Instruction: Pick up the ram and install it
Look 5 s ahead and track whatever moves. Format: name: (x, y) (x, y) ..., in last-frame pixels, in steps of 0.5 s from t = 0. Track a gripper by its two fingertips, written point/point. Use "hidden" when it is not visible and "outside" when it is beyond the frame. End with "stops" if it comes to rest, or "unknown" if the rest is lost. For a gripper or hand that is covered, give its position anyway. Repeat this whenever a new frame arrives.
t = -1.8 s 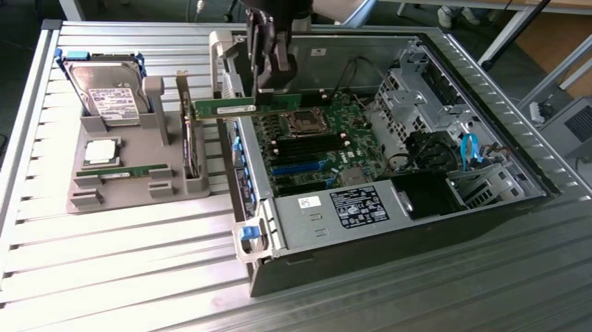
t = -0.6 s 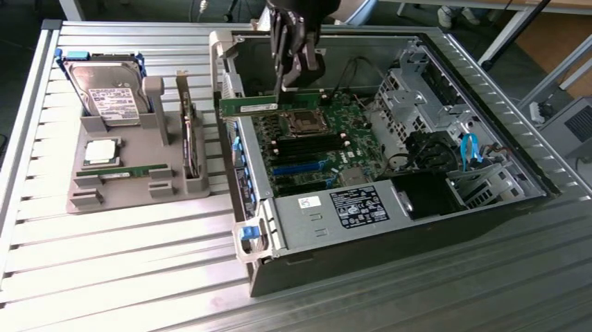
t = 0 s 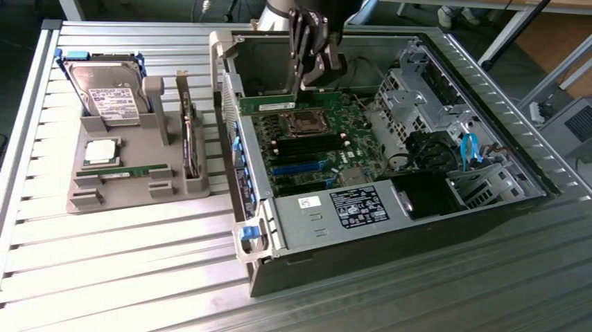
green RAM stick: (290, 102) (302, 101) (311, 100) (318, 100) (327, 99) (335, 99) (341, 99) (349, 99) (356, 99) (366, 98) (375, 98)
black robot gripper: (298, 99)/(300, 95) (310, 97)/(312, 94) (319, 96)/(321, 93) (327, 96)/(329, 92) (337, 95)/(339, 92) (345, 95)/(346, 91) (352, 95)/(353, 91) (359, 95)/(361, 91) (367, 95)/(368, 91) (376, 94)/(378, 90) (385, 94)/(387, 90)

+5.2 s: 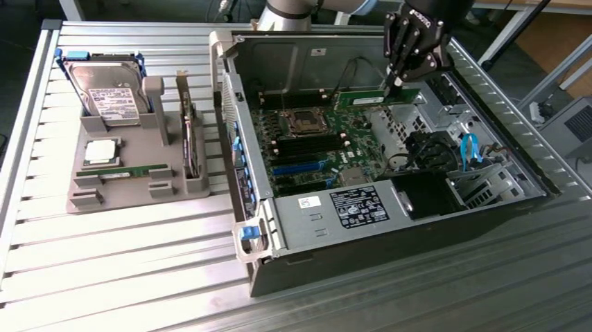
green RAM stick: (378, 98) (378, 93) (377, 88) (374, 83) (374, 83) (374, 83) (370, 83) (365, 82) stops
black robot gripper: (388, 94)/(390, 90) (388, 89)/(390, 86) (387, 85)/(389, 81) (384, 79)/(386, 76) (384, 79)/(386, 76) (384, 79)/(386, 76) (380, 79)/(382, 75) (375, 79)/(377, 75) stops

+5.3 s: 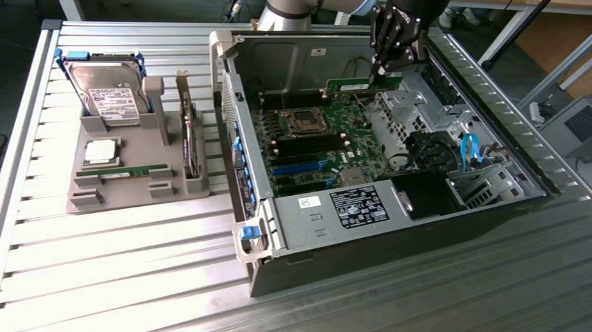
green RAM stick: (363, 86) (363, 87) (362, 88) (361, 89) (361, 90) (360, 92) (360, 93) (359, 94) stops
black robot gripper: (373, 83)/(375, 79) (372, 84)/(374, 80) (371, 85)/(373, 81) (371, 86)/(373, 83) (370, 87)/(372, 84) (370, 89)/(371, 85) (369, 90)/(371, 87) (369, 92)/(370, 88) stops

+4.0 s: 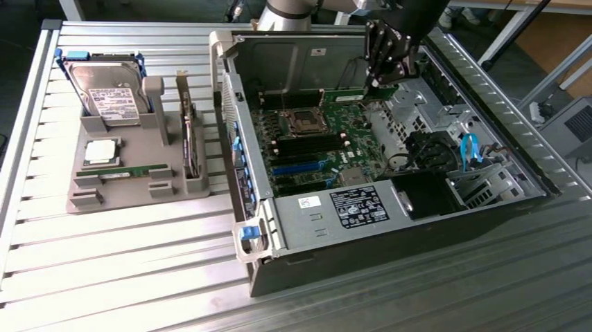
green RAM stick: (359, 96) (358, 97) (357, 98) (357, 99) (356, 100) (355, 101) (355, 102) (354, 103) (353, 105) (353, 107) (349, 109)
black robot gripper: (368, 93)/(370, 89) (367, 94)/(369, 90) (367, 95)/(368, 92) (366, 96)/(368, 93) (365, 97)/(367, 94) (365, 98)/(367, 94) (364, 99)/(366, 96) (362, 101)/(364, 97) (361, 103)/(363, 99) (361, 104)/(363, 100) (358, 106)/(359, 103)

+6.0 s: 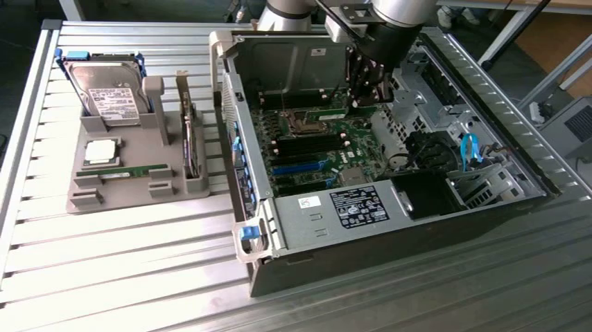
green RAM stick: (341, 114) (337, 117) (333, 119) (329, 122) (326, 124) (322, 126) (318, 127) (314, 129) (316, 135) (316, 138) (316, 139)
black robot gripper: (350, 112)/(352, 108) (345, 114)/(347, 110) (341, 116)/(343, 113) (337, 119)/(338, 115) (333, 121)/(335, 117) (329, 123)/(331, 120) (325, 126)/(327, 122) (321, 127)/(323, 124) (322, 133)/(324, 129) (322, 136)/(324, 132) (323, 138)/(325, 134)

